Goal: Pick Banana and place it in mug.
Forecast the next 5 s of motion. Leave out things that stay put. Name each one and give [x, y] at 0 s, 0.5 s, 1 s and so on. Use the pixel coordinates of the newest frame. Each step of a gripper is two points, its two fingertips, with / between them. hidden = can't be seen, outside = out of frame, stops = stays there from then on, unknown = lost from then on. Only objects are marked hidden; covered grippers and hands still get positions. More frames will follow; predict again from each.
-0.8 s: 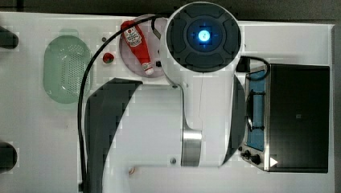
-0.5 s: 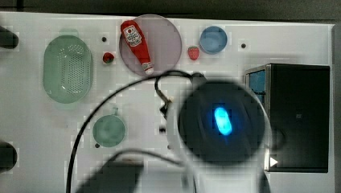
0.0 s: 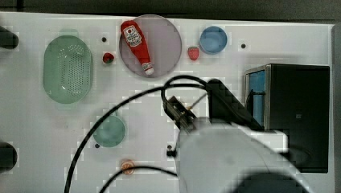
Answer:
peeled toy banana: [177, 110] hidden hidden hidden hidden hidden hidden hidden hidden [120, 123] [106, 131]
gripper: [207, 142]/[178, 110] [193, 126]/[171, 110] [191, 126]/[170, 115] [194, 118]/[174, 108] [185, 116]/[166, 108] [180, 113]/[169, 109] [180, 114]/[171, 110] [189, 121]/[177, 115] [186, 105]/[172, 98] [136, 117]/[121, 109] [102, 128]/[91, 120]

